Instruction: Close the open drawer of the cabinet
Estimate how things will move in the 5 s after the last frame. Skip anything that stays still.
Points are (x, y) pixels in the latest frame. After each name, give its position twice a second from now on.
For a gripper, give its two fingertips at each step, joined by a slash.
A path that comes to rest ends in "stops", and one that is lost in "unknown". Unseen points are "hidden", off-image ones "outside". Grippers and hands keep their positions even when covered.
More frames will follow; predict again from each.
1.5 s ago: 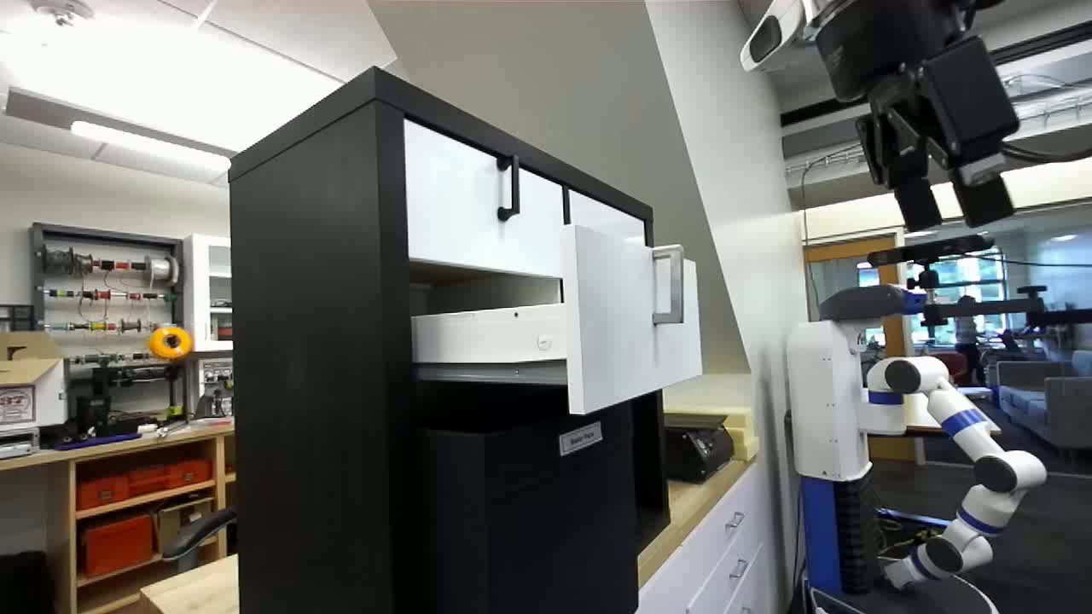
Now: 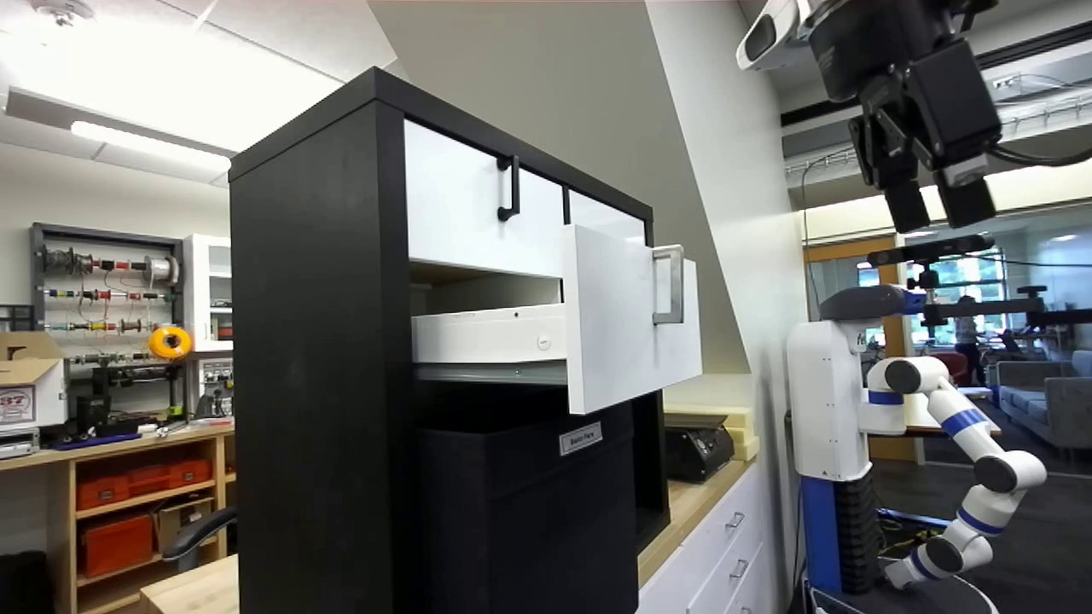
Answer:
gripper: (912, 229)/(965, 224) (842, 233)/(854, 229) (793, 247)/(776, 243) (750, 258)/(723, 252) (727, 252)/(695, 246) (720, 249)/(688, 243) (718, 248)/(686, 241) (699, 254)/(667, 249) (685, 273)/(657, 271) (674, 284)/(662, 284) (665, 284)/(659, 284)

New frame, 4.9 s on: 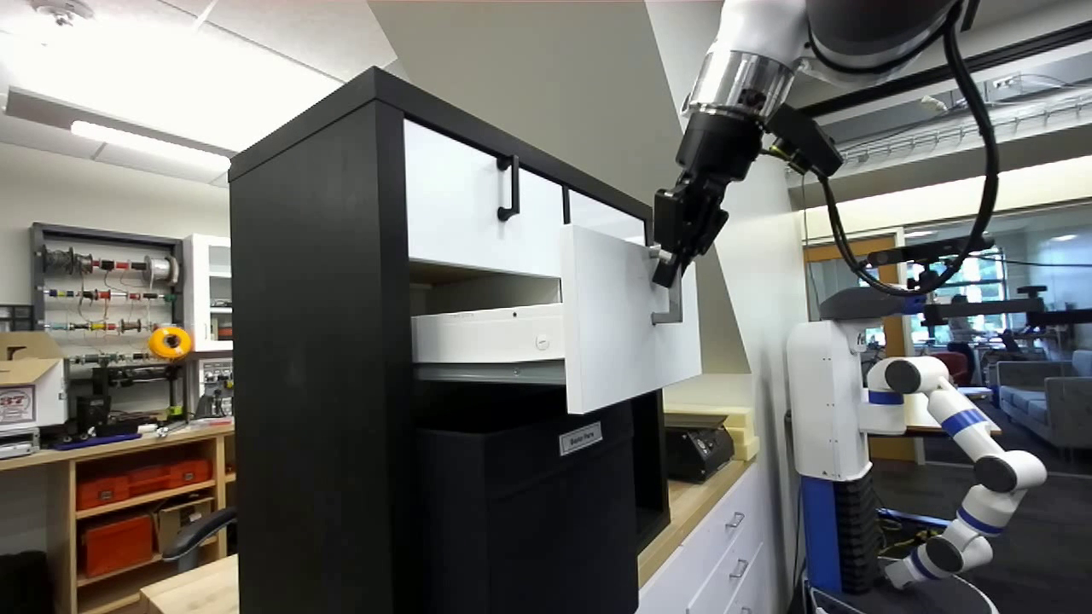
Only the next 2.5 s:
white drawer with silver handle: (582, 324) (553, 325) (525, 325) (509, 326) (501, 328) (492, 329)
gripper: (667, 284)/(661, 284) (629, 286)/(623, 287) (574, 292)/(567, 293) (530, 298)/(523, 299) (514, 301)/(507, 302) (549, 274)/(524, 278)

